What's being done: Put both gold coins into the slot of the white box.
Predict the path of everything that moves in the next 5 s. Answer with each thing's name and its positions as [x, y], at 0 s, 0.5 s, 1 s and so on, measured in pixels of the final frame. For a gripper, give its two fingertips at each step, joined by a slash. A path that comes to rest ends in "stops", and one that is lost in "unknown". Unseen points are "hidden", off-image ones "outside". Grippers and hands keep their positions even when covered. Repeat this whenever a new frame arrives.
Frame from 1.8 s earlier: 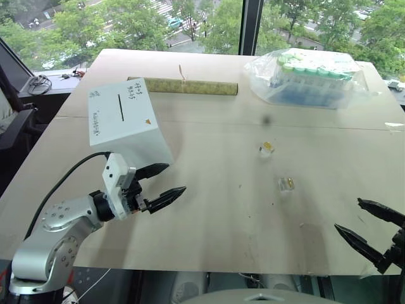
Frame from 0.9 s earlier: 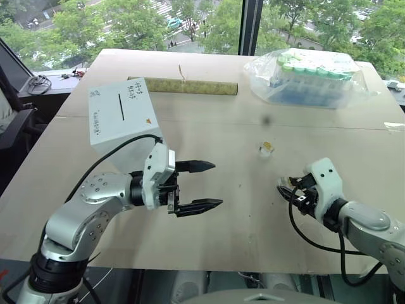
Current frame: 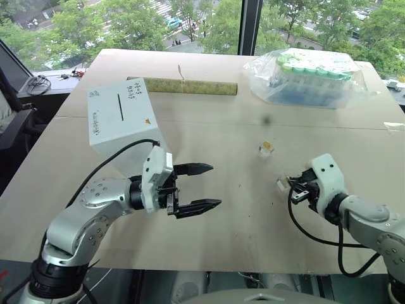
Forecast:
gold coin: [289, 181] [287, 159] [292, 167] [298, 175] [304, 178] [307, 173] [279, 154] [256, 167] [252, 170] [249, 172] [210, 124]
clear plastic coin holder: [283, 184] [279, 163] [286, 171] [292, 179] [296, 182] [297, 182] [297, 182] hidden hidden hidden hidden
left gripper: [213, 167]/[221, 201] [220, 153]/[228, 181] [222, 154]/[231, 182] [224, 156]/[233, 183] [226, 157]/[234, 185] [226, 159]/[235, 188] [235, 155]/[241, 178] [241, 157]/[242, 167] [246, 163]/[246, 169] [249, 167]/[250, 170] [208, 119]/[210, 122]
right gripper: [288, 182]/[290, 179] [287, 161]/[289, 157] [292, 168]/[294, 165] [298, 176]/[300, 173] [304, 180]/[306, 177] [308, 177]/[310, 173] [280, 158]/[283, 155] [258, 171]/[261, 166] [254, 173]/[256, 168] [249, 175]/[252, 169] [270, 163]/[278, 141]

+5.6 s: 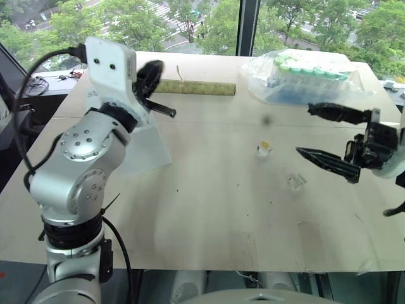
left gripper: [159, 61]/[162, 63] [128, 67]/[132, 67] [118, 82]/[121, 83] [114, 93]/[117, 93] [114, 97]/[119, 97] [114, 100]/[121, 100] [118, 99]/[146, 99] [182, 107]/[208, 122] [194, 147]/[211, 170] [192, 147]/[210, 170] [194, 144]/[213, 167]
right gripper: [296, 148]/[308, 108] [293, 142]/[304, 100] [291, 141]/[302, 99] [292, 138]/[303, 97] [296, 133]/[306, 92] [299, 128]/[309, 87] [295, 132]/[306, 96] [262, 159]/[278, 139] [258, 148]/[273, 137] [260, 146]/[267, 139] [262, 144]/[266, 139]

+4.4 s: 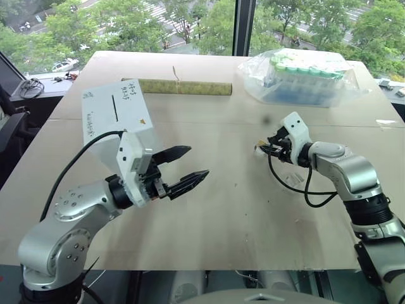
gold coin: [263, 145] [263, 143] [264, 137] [252, 138] [243, 146] [246, 145] [235, 124] hidden hidden hidden hidden
left gripper: [191, 148]/[209, 171] [194, 145]/[212, 168] [200, 141]/[216, 160] [228, 139]/[234, 149] [241, 141]/[246, 153] [243, 145]/[246, 151] [233, 128]/[235, 130] [167, 92]/[170, 93] [113, 82]/[116, 82] [113, 94]/[116, 94] [115, 100]/[119, 100]
right gripper: [259, 147]/[267, 139] [261, 144]/[266, 139] [263, 138]/[265, 134] [253, 140]/[256, 134] [245, 149]/[247, 143] [245, 152]/[251, 142] [259, 157]/[267, 131] [283, 153]/[293, 112] [294, 150]/[302, 107] [293, 155]/[300, 113] [293, 156]/[300, 114]

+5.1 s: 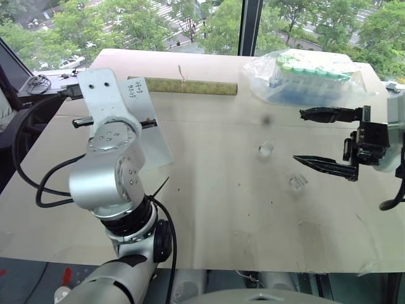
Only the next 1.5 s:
left gripper: [116, 101]/[119, 101] [116, 101]/[120, 101] [155, 111]/[170, 119] [187, 119]/[210, 133]
right gripper: [293, 156]/[300, 114] [293, 155]/[301, 112] [300, 177]/[309, 138] [305, 194]/[316, 160]

